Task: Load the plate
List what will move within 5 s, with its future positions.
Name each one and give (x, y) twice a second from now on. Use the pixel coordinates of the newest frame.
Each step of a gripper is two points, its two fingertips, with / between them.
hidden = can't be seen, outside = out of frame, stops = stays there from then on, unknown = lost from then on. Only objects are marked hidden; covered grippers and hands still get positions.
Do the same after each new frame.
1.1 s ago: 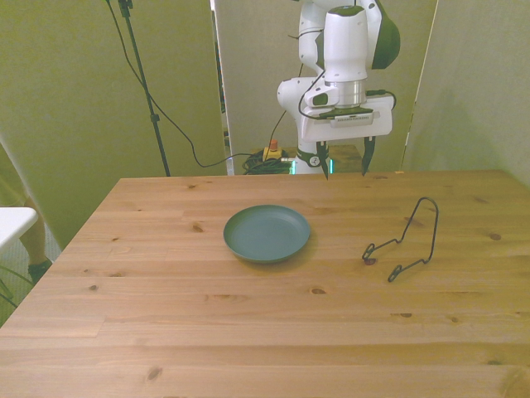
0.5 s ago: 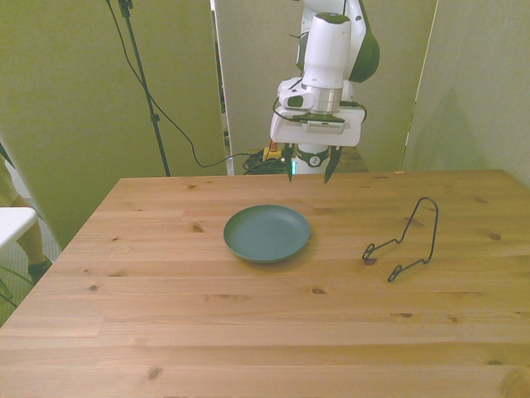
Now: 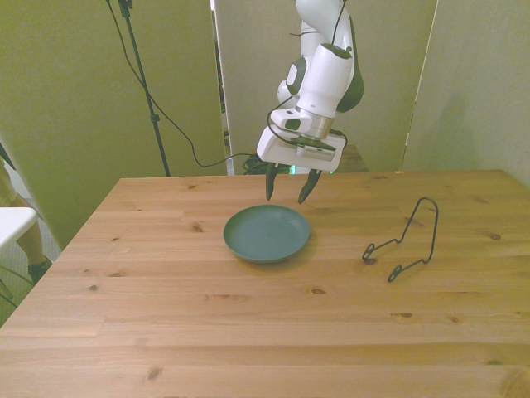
green plate: (267, 234) (267, 234) (267, 234) (265, 235) (242, 235) (237, 228) (284, 197) (327, 183) (353, 190) (375, 195) (393, 197)
robot gripper: (268, 201)/(300, 203) (267, 208)/(292, 212) (264, 211)/(288, 213) (263, 214)/(277, 214) (262, 219)/(268, 218) (271, 213)/(274, 212) (318, 172)/(321, 171) (357, 150)/(360, 148) (377, 152)/(380, 149) (395, 153)/(397, 150) (408, 154)/(410, 151)

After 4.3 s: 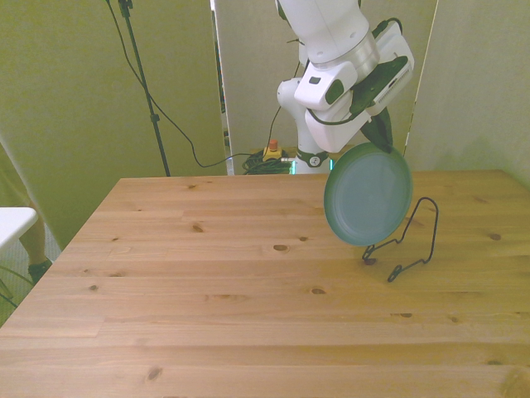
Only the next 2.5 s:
green plate: (368, 194) (386, 196) (404, 198) (416, 204) (417, 213) (417, 218)
robot gripper: (389, 153)/(392, 150) (403, 154)/(405, 151) (416, 154)/(418, 152) (425, 159)/(427, 157) (425, 169)/(428, 166) (426, 174)/(428, 172)

